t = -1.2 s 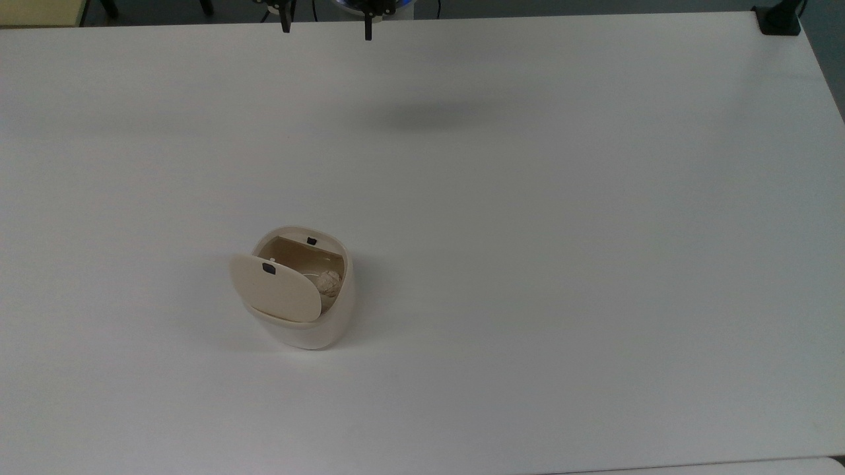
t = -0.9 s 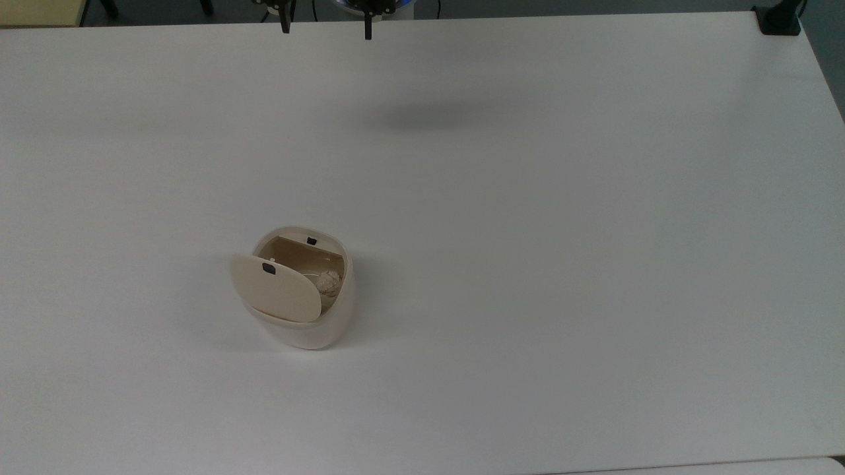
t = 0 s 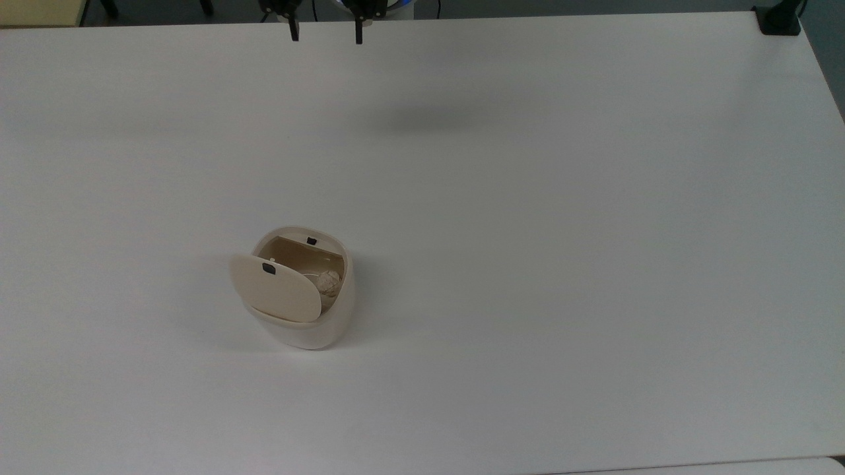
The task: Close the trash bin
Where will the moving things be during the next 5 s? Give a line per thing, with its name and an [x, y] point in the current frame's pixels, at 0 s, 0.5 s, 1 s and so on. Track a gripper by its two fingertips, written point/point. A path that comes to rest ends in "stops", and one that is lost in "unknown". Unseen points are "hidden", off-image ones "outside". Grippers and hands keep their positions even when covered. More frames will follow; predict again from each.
cream trash bin lid: [277, 288] [277, 288] [277, 288] [277, 288] [277, 288] [278, 286] [287, 279] [294, 274] stops
gripper: [300, 38]/[357, 40] [329, 67]/[330, 67] [316, 139]/[317, 139] [253, 214]/[254, 214] [217, 258]/[218, 258] [230, 277]/[231, 277] [277, 262]/[278, 263] [304, 242]/[305, 242] [303, 243]/[305, 244] [303, 244]/[305, 244] [325, 192]/[328, 193]

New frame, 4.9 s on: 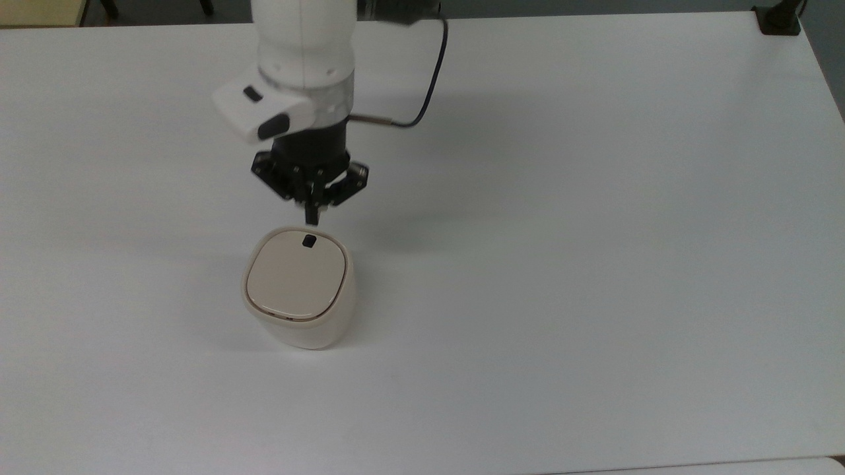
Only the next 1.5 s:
gripper: [313, 221]/[315, 221] [346, 114]/[352, 115] [333, 65]/[349, 66] [322, 60]/[381, 62]

